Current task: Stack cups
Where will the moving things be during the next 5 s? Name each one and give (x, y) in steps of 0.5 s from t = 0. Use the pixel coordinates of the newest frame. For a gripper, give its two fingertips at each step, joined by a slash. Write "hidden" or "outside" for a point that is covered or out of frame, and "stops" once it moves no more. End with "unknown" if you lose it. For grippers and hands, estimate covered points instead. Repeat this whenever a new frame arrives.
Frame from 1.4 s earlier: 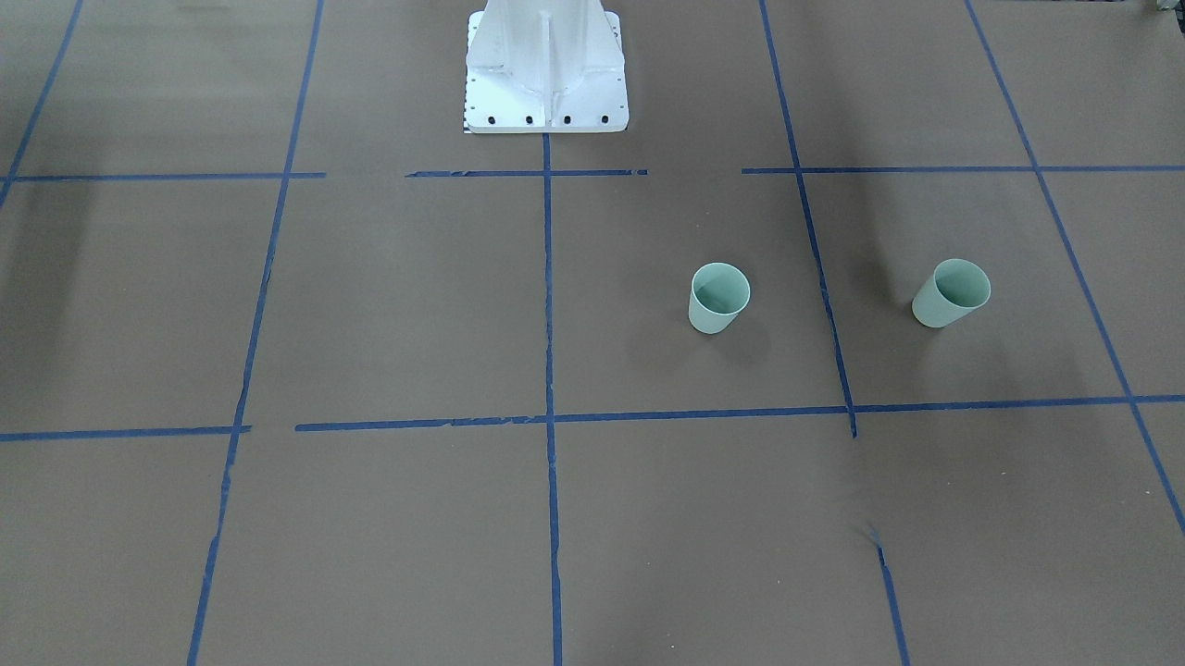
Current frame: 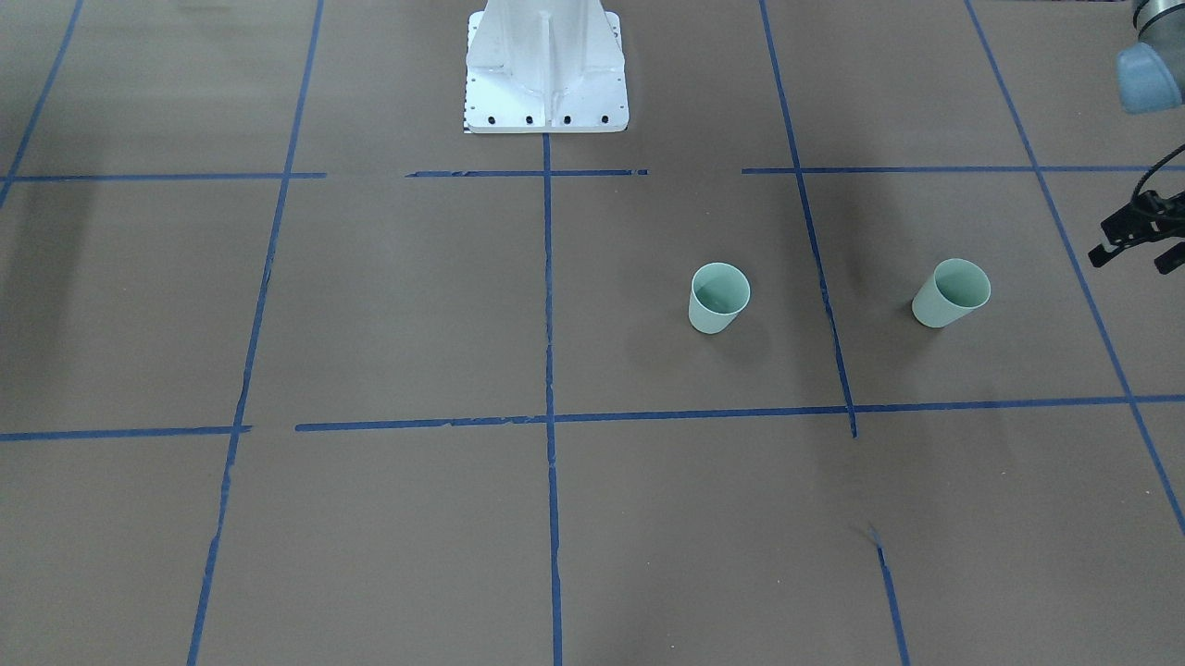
mint green cup: (950, 294) (950, 294) (950, 294) (950, 295) (947, 298) (924, 298) (860, 310) (801, 307) (768, 285) (742, 269) (733, 272)
robot's left gripper: (1154, 269)/(1092, 262) (1080, 288)/(1021, 286) (1037, 292)/(980, 292) (1007, 294)/(965, 294) (980, 295)/(979, 295) (963, 290)/(962, 290) (901, 309)/(899, 309) (802, 302)/(801, 302) (771, 279)/(769, 279) (772, 258)/(770, 258) (760, 260)/(759, 260)

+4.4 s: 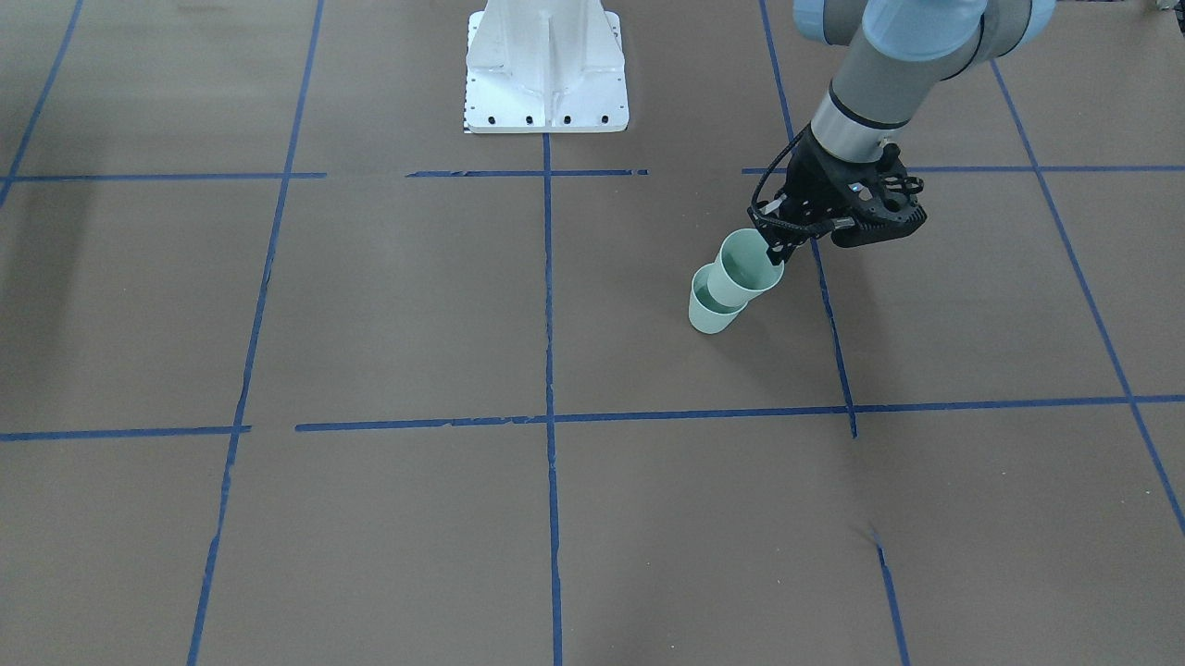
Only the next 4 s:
mint green cup: (744, 268) (736, 272) (729, 276) (726, 285) stops
robot's left gripper: (776, 259)/(774, 260) (760, 259)/(759, 260) (765, 260)/(756, 262) (797, 247)/(734, 258) (892, 257)/(823, 256) (1138, 257)/(1059, 249) outside outside outside

